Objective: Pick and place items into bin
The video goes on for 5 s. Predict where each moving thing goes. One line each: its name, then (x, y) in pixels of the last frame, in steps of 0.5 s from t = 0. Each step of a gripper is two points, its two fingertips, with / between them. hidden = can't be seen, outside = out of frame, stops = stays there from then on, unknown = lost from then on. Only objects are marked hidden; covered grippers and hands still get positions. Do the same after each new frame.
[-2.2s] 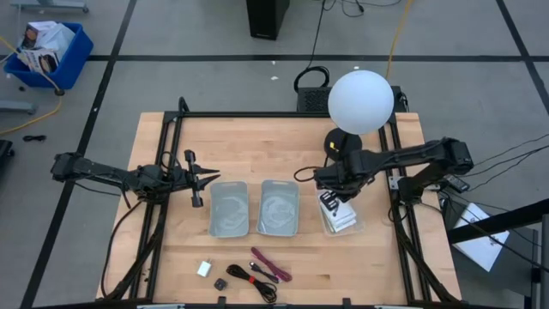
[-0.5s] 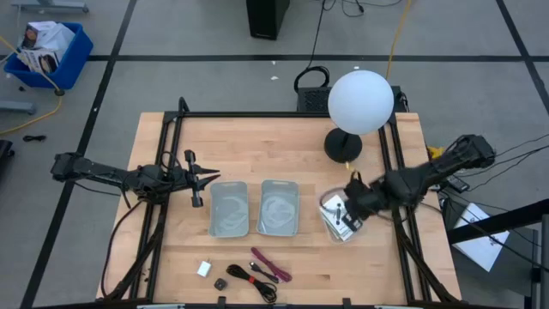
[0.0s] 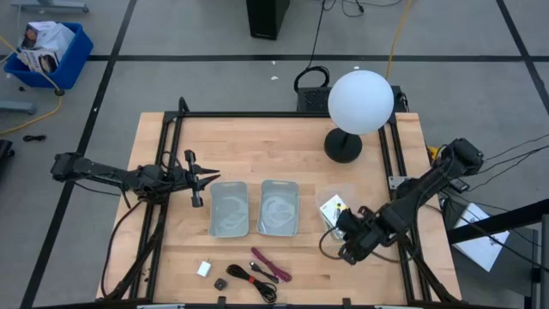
clear plastic container: (339, 212) (338, 210) (338, 208) (337, 204) (335, 198) stops
white printed booklet: (338, 215) (337, 214) (337, 211) (335, 208) (333, 202) stops
robot's right gripper: (344, 238)/(344, 238) (344, 249)/(344, 249) (351, 244)/(351, 244) (339, 236)/(339, 236) (345, 244)/(345, 244) (370, 222)/(370, 222) (366, 216)/(366, 216) (361, 218)/(361, 218) (368, 218)/(368, 218) (366, 207)/(366, 207) (357, 215)/(357, 215)

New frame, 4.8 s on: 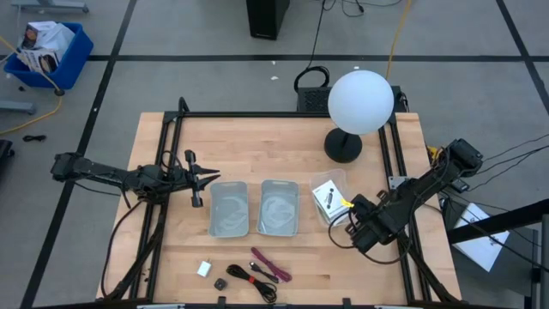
robot's left gripper: (220, 171)/(220, 175) (220, 171)/(220, 175) (220, 171)/(220, 175) (220, 171)/(220, 175) (220, 171)/(220, 175) (220, 170)/(221, 174) (222, 174)/(222, 177) (222, 197)/(221, 201) (232, 212)/(231, 213) (257, 244)/(257, 244) (270, 249)/(268, 259)
robot's right gripper: (362, 209)/(362, 209) (359, 214)/(359, 214) (343, 200)/(343, 200) (336, 195)/(336, 195) (348, 189)/(348, 189) stops

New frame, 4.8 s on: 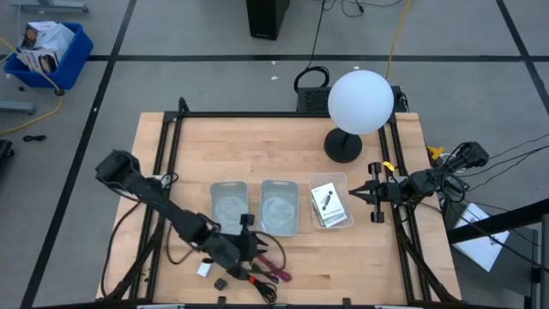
magenta cable: (271, 265) (271, 265) (271, 265) (271, 265) (271, 266) (270, 268) (271, 265) (276, 233) (276, 213) (272, 211) (272, 208)
robot's left gripper: (268, 245)/(268, 250) (269, 253)/(267, 267) (271, 257)/(266, 270) (268, 254)/(264, 266) (268, 256)/(264, 267) (266, 265)/(265, 267) (265, 256)/(264, 258) (273, 228)/(272, 230) (270, 192)/(268, 193) (273, 198)/(271, 198) (275, 201)/(274, 202)

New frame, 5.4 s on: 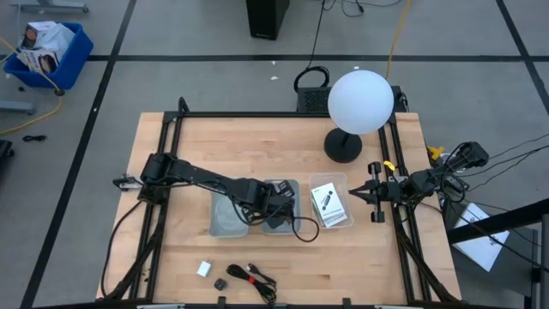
magenta cable: (273, 205) (273, 204) (273, 203) (274, 203) (276, 202) (276, 200) (276, 201) (276, 201) (277, 201) (286, 199) (305, 196)
robot's left gripper: (276, 199)/(274, 201) (278, 200)/(275, 202) (280, 197)/(276, 201) (284, 186)/(277, 193) (283, 198)/(277, 206) (279, 199)/(272, 208) (278, 193)/(272, 202) (276, 193)/(270, 201) (275, 197)/(274, 198) (284, 194)/(284, 195) (301, 195)/(301, 196)

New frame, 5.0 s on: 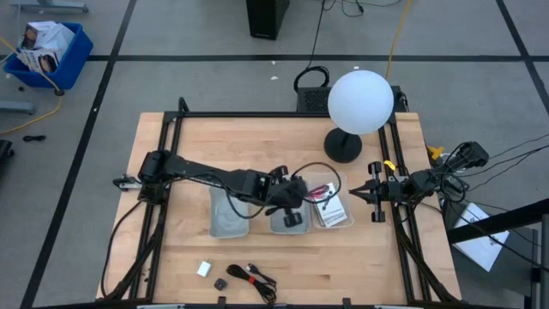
magenta cable: (305, 196) (300, 197) (295, 197) (291, 198) (290, 202) (289, 205) (289, 209) stops
robot's left gripper: (301, 195)/(301, 196) (301, 198)/(302, 199) (294, 201)/(295, 201) (290, 200)/(291, 201) (288, 203)/(289, 204) (287, 206)/(288, 207) (286, 205)/(290, 209) (284, 206)/(286, 212) (257, 251)/(257, 258) (248, 267)/(247, 276) (245, 266)/(241, 284)

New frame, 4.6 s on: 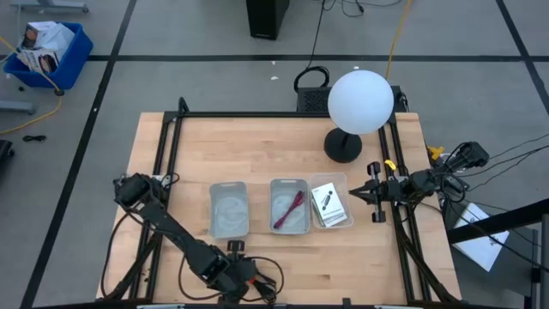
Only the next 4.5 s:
black cable with red tie: (252, 282) (252, 282) (252, 282) (260, 263) (271, 239) (292, 207) (302, 200) (288, 198) (282, 201) (287, 194)
robot's left gripper: (248, 267)/(247, 279) (245, 267)/(242, 283) (243, 272)/(241, 281) (241, 273)/(240, 275) (253, 241)/(253, 242) (284, 205)/(284, 207) (294, 214)/(295, 215) (279, 197)/(279, 198) (271, 183)/(270, 184) (279, 184)/(278, 184)

